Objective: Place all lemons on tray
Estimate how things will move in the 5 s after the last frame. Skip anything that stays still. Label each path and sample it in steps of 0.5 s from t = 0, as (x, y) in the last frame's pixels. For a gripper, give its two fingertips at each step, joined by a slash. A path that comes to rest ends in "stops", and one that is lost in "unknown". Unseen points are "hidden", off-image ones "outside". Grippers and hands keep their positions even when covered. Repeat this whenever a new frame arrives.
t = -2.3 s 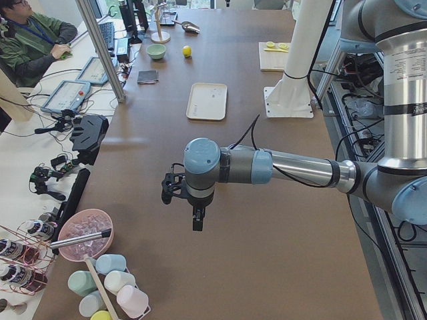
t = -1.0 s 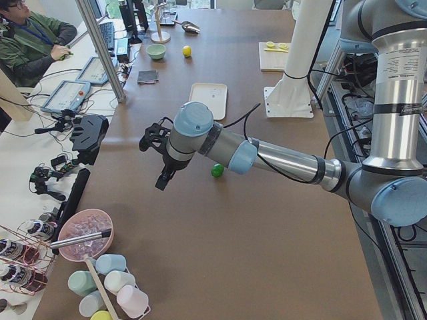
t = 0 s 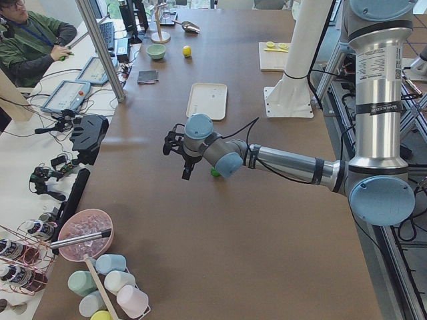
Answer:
green lime: (218, 171) (218, 171) (218, 171) (218, 171) (216, 166) (214, 158) (206, 133) (201, 116) (200, 110) hidden hidden
robot's left gripper: (187, 176)/(193, 157) (206, 179)/(210, 161) (213, 176)/(215, 160) (215, 179)/(216, 163) (214, 178)/(216, 165) (212, 163)/(214, 152) (200, 134)/(202, 123) (202, 115)/(202, 105) (202, 114)/(203, 101) (190, 120)/(193, 107) (176, 145)/(185, 132)
robot's right gripper: (215, 5)/outside (216, 6)/(216, 1) (216, 6)/(217, 1) (216, 6)/(216, 1) (216, 6)/(216, 1) (216, 6)/(216, 1) (216, 6)/(216, 1) (216, 6)/(216, 1) (216, 6)/(215, 1) (212, 7)/(211, 2) (202, 21)/(203, 15)

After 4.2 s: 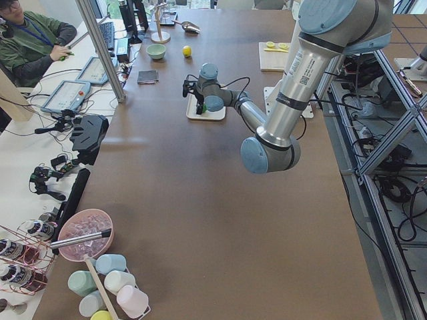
robot's left gripper: (198, 114)/(199, 101) (182, 132)/(188, 120) (175, 149)/(184, 136) (175, 150)/(184, 137) (175, 151)/(184, 138) (176, 153)/(185, 139) (177, 154)/(186, 140) stops
robot's right gripper: (215, 6)/(214, 1) (208, 12)/(208, 7) (197, 31)/(198, 24) (190, 44)/(190, 37) (189, 46)/(184, 38) (185, 45)/(180, 36) (185, 45)/(176, 37) (193, 51)/(182, 45) (195, 53)/(184, 48) stops

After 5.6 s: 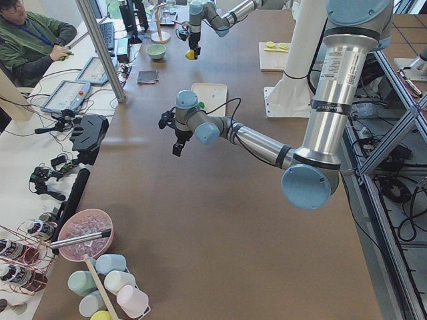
yellow lemon: (191, 55) (199, 71) (207, 86) (206, 89) stops
robot's left gripper: (178, 156)/(187, 142) (178, 156)/(187, 142) (178, 156)/(187, 142) (178, 155)/(187, 142) (176, 158)/(185, 143) (163, 174)/(175, 158) (157, 199)/(172, 180) (181, 243)/(193, 218) (197, 258)/(206, 230) stops
robot's right gripper: (195, 59)/(191, 55) (206, 79)/(207, 75) (209, 92)/(210, 87) (200, 82)/(203, 75) (197, 48)/(196, 42) (203, 17)/(200, 13) outside outside (225, 0)/outside (222, 5)/outside (221, 6)/(221, 1)

